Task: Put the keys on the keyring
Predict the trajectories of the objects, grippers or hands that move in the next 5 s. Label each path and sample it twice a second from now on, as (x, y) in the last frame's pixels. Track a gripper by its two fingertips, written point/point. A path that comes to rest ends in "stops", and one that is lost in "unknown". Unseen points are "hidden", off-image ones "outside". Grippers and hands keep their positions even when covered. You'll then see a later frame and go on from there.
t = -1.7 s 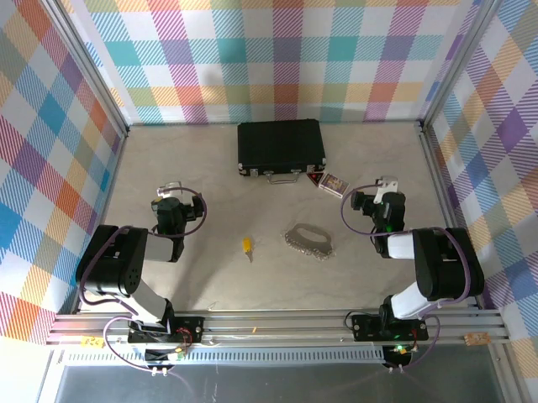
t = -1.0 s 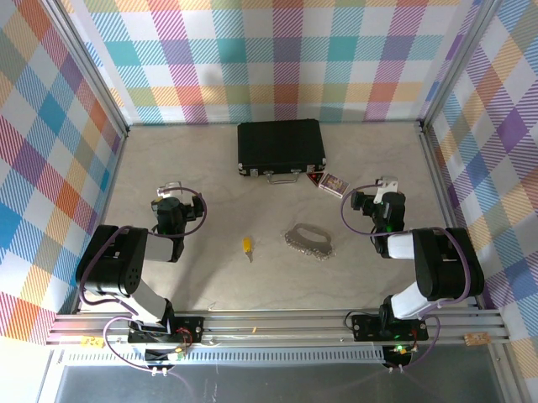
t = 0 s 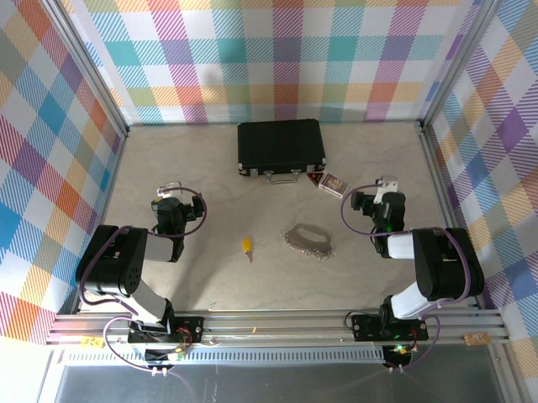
robot's left gripper: (165, 199)/(193, 194) (165, 199)/(193, 194) (165, 199)/(193, 194) (165, 199)/(193, 194) (165, 199)/(193, 194) (168, 198)/(196, 195) (164, 193)/(193, 189) (165, 199)/(194, 192) (171, 213)/(198, 202) (191, 219)/(219, 212) (226, 229)/(251, 231)
robot's right gripper: (360, 190)/(388, 192) (360, 190)/(388, 192) (360, 190)/(388, 192) (360, 190)/(388, 192) (360, 190)/(388, 192) (359, 190)/(387, 192) (362, 185)/(392, 186) (363, 191)/(393, 195) (351, 203)/(381, 206) (335, 219)/(364, 220) (326, 223)/(353, 227)

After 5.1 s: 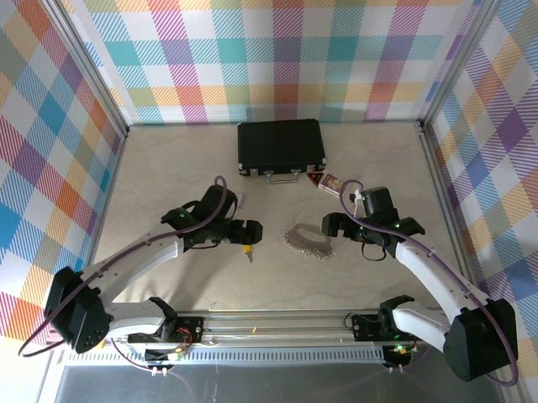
large metal keyring with small rings: (309, 241) (309, 241) (309, 241) (309, 241) (309, 241) (309, 241) (309, 241) (309, 240) (308, 240) (299, 232) (287, 226)
robot's left gripper: (235, 231)/(258, 233) (266, 228)/(280, 229) (276, 227)/(285, 228) (278, 229)/(285, 230) (280, 229)/(286, 229) (281, 229)/(286, 230) (281, 231)/(285, 231) (282, 232)/(284, 232) (283, 231)/(284, 231) (283, 219)/(284, 219) (286, 213)/(286, 213)
robot's right gripper: (325, 226)/(351, 229) (324, 234)/(349, 238) (321, 241)/(344, 245) (318, 241)/(340, 244) (318, 238)/(339, 241) (319, 238)/(339, 240) (319, 238)/(339, 240) (319, 237)/(339, 239) (320, 238)/(341, 240) (322, 232)/(342, 229) (319, 231)/(333, 216)

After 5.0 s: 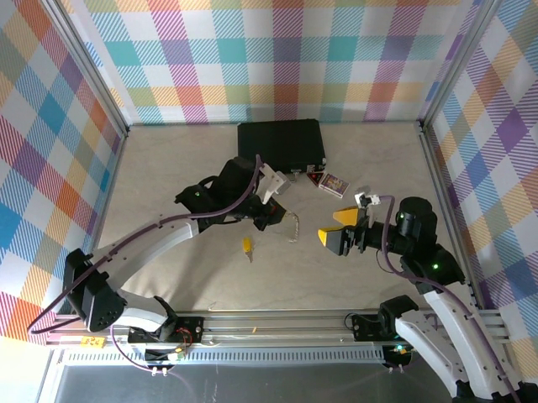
large metal keyring with small rings: (287, 226) (286, 233) (286, 240) (298, 244) (285, 243) (282, 245) (284, 249) (286, 253) (287, 251) (287, 244) (288, 238)
robot's left gripper: (286, 213)/(286, 213) (284, 215)/(284, 216) (280, 217)/(281, 218) (282, 225)/(282, 226) (281, 230)/(281, 231) (283, 234)/(283, 234) (285, 237)/(285, 237) (283, 236)/(283, 237) (282, 230)/(283, 241) (279, 221)/(281, 233) (289, 215)/(290, 225)
robot's right gripper: (319, 231)/(333, 216) (324, 232)/(331, 204) (321, 225)/(326, 194) (306, 232)/(308, 208) (297, 237)/(297, 222) (291, 241)/(291, 230) (289, 240)/(289, 232) (288, 238)/(288, 237) (290, 237)/(290, 237) (292, 225)/(292, 225) (294, 219)/(294, 218)

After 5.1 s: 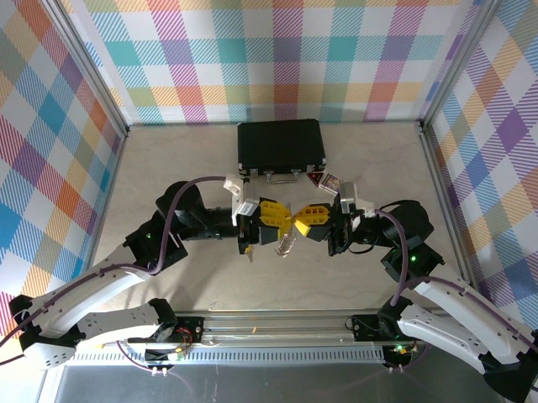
large metal keyring with small rings: (286, 233) (290, 242) (286, 239) (282, 239) (281, 237) (276, 240) (280, 233) (283, 235) (282, 238) (283, 240) (286, 243)
robot's left gripper: (290, 216)/(291, 224) (291, 221)/(291, 222) (283, 216)/(283, 217) (278, 222)/(279, 223) (280, 225)/(280, 226) (280, 225)/(280, 227) (277, 218)/(279, 226) (279, 205)/(281, 215) (286, 209)/(286, 210) (289, 213)/(289, 214) (287, 220)/(287, 220)
robot's right gripper: (294, 219)/(295, 218) (294, 220)/(294, 220) (295, 230)/(297, 213) (287, 229)/(289, 215) (284, 229)/(285, 220) (283, 226)/(283, 226) (284, 221)/(284, 220) (288, 212)/(288, 212) (288, 212)/(288, 212) (291, 223)/(292, 212) (288, 224)/(289, 220)

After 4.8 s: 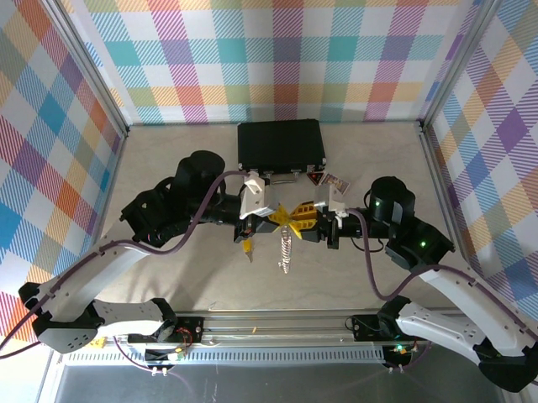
robot's left gripper: (287, 218)/(287, 219) (287, 220)/(287, 221) (274, 208)/(276, 223) (284, 201)/(285, 215) (290, 206)/(290, 214) (291, 212)/(291, 213) (288, 211)/(289, 212) (286, 220)/(286, 221) (287, 223)/(286, 224) (288, 225)/(288, 226) (290, 219)/(291, 233)
robot's right gripper: (289, 225)/(290, 218) (288, 223)/(288, 222) (290, 219)/(290, 219) (294, 215)/(294, 215) (294, 216)/(294, 215) (293, 220)/(294, 213) (306, 227)/(308, 209) (294, 224)/(296, 213) (293, 229)/(294, 219) (291, 226)/(291, 225) (293, 227)/(293, 227)

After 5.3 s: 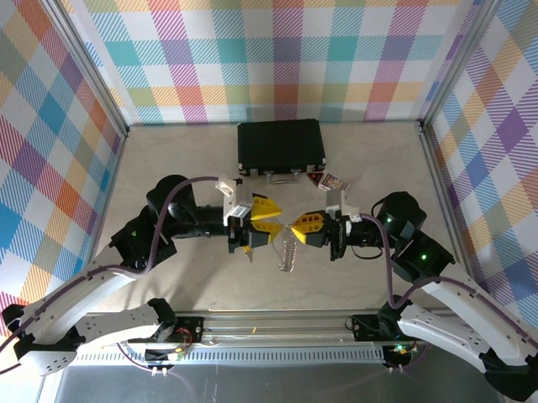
large metal keyring with small rings: (286, 246) (289, 233) (294, 236) (296, 235) (296, 234) (295, 232) (288, 232) (282, 240) (285, 243) (283, 240) (282, 239)
robot's left gripper: (280, 212)/(282, 227) (276, 211)/(280, 225) (292, 212)/(294, 224) (285, 211)/(286, 223) (291, 210)/(291, 220) (292, 213)/(292, 214) (286, 216)/(286, 217) (282, 223)/(282, 224) stops
robot's right gripper: (293, 228)/(293, 227) (295, 219)/(295, 219) (294, 218)/(294, 218) (295, 215)/(295, 214) (295, 213)/(295, 213) (296, 214)/(296, 214) (306, 228)/(308, 211) (295, 230)/(297, 215) (290, 230)/(291, 218) (287, 227)/(288, 218) (285, 225)/(285, 224)

